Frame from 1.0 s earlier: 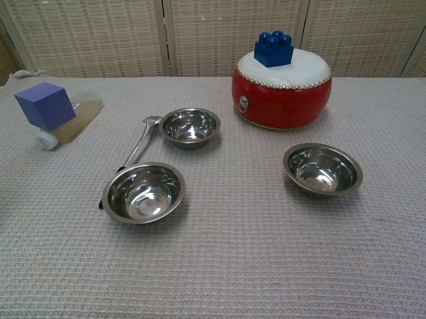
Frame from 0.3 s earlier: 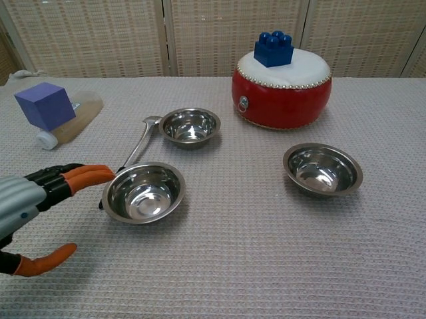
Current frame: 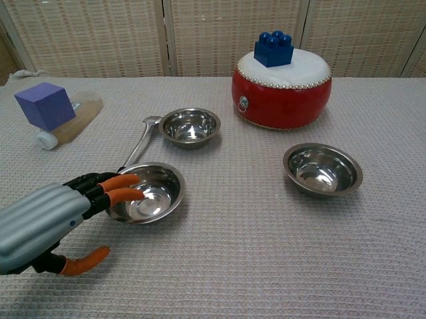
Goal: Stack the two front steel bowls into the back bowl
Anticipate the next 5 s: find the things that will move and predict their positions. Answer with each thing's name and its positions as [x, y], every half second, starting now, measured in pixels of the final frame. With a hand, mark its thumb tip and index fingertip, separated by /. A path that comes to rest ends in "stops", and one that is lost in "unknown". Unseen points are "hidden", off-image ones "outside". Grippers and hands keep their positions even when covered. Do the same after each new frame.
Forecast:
steel bowl: [144, 193] [138, 194] [135, 118] [173, 95] [196, 119] [196, 125] stops
steel bowl: [323, 170] [323, 170] [323, 170] [323, 170] [323, 170] [323, 170] [323, 170] [323, 171] [314, 167] [255, 128] [210, 116]
left robot hand: [107, 249]/[142, 195] [102, 197]/[113, 195] [102, 94]/[114, 95] [147, 75]/[155, 75] [179, 102]/[188, 94] [178, 128]/[197, 91] [156, 130]/[176, 86] [88, 125]/[108, 75] [45, 129]/[65, 78] [11, 130]/[31, 75] [0, 124]/[14, 68]
right robot hand: outside outside outside outside outside outside outside [378, 208]/[342, 161] [328, 193]/[322, 185] [271, 140]/[269, 133] [222, 128]/[215, 113]

